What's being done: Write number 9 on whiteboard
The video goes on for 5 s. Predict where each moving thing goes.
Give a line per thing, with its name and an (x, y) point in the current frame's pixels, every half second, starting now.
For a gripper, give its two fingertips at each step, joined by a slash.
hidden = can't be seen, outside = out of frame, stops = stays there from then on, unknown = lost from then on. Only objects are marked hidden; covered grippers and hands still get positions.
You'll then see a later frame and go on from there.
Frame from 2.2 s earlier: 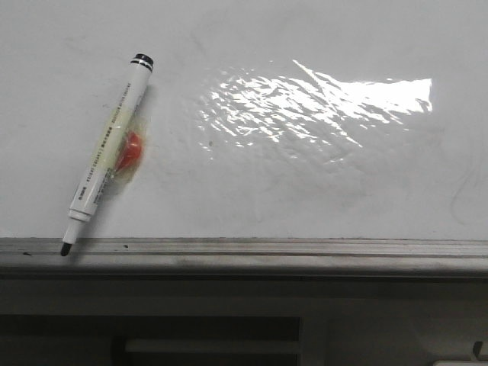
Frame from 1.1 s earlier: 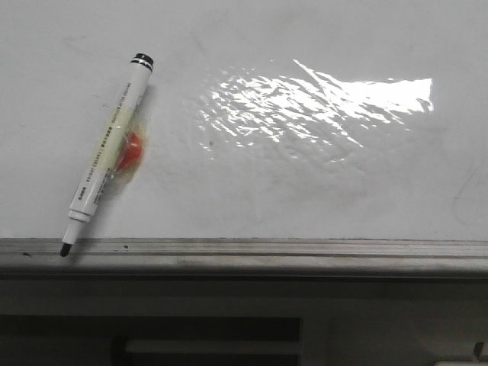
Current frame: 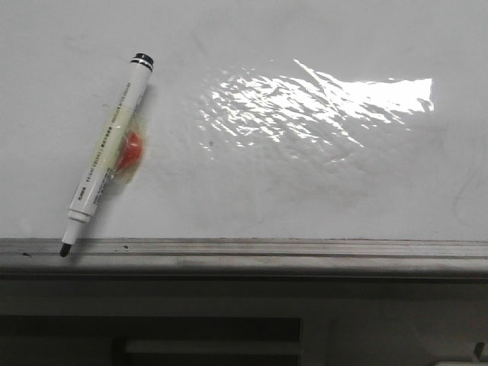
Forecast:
white marker with taped red magnet: (108, 151) (108, 151) (108, 151) (108, 151) (108, 151) (108, 151) (113, 151) (150, 116) (184, 93) (182, 116) (181, 126)
left gripper: outside outside outside outside outside (124, 216)/(81, 184) (116, 205)/(82, 184) (140, 174)/(112, 153) (168, 162)/(142, 132) (167, 187)/(141, 152) (161, 185)/(136, 148)
right gripper: outside outside outside outside outside outside outside outside (352, 64)/(407, 65) (203, 77)/(266, 75) (196, 89)/(234, 90)

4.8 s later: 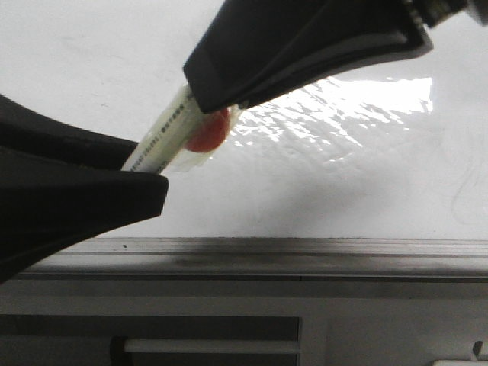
white marker with taped red magnet: (176, 127) (189, 125) (205, 110) (222, 92) (239, 73) (267, 110) (273, 131) (210, 100) (186, 123) (143, 114) (101, 105)
left gripper: (164, 196)/(137, 160) (158, 167)/(134, 131) outside outside outside outside outside (157, 180)/(131, 141) (181, 193)/(154, 155) (143, 177)/(117, 152) (105, 161)/(80, 150)
right gripper: (194, 90)/(235, 90) (199, 88)/(234, 89) (213, 71)/(245, 74) (230, 50)/(259, 55) (247, 29)/(273, 37) (274, 73)/(301, 78) (283, 96)/(311, 100) (225, 49)/(260, 62) (200, 74)/(243, 89) (177, 65)/(245, 90) (154, 56)/(248, 91)

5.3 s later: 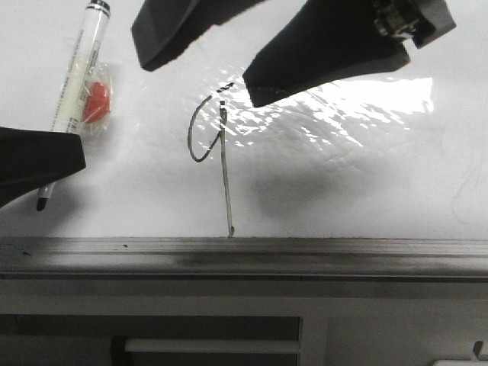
white marker with taped red magnet: (75, 100) (91, 117) (104, 133) (108, 140) (110, 145) stops
left gripper: (82, 151)/(58, 148) (100, 165)/(75, 161) (108, 174)/(84, 170) (79, 161)/(60, 159) (52, 134)/(40, 137) (29, 93)/(23, 103) (22, 88)/(17, 99) (56, 163)/(43, 162) outside outside outside
right gripper: (140, 50)/(249, 91) (140, 53)/(250, 93) (149, 49)/(255, 84) (196, 19)/(279, 33) outside outside outside outside outside outside outside

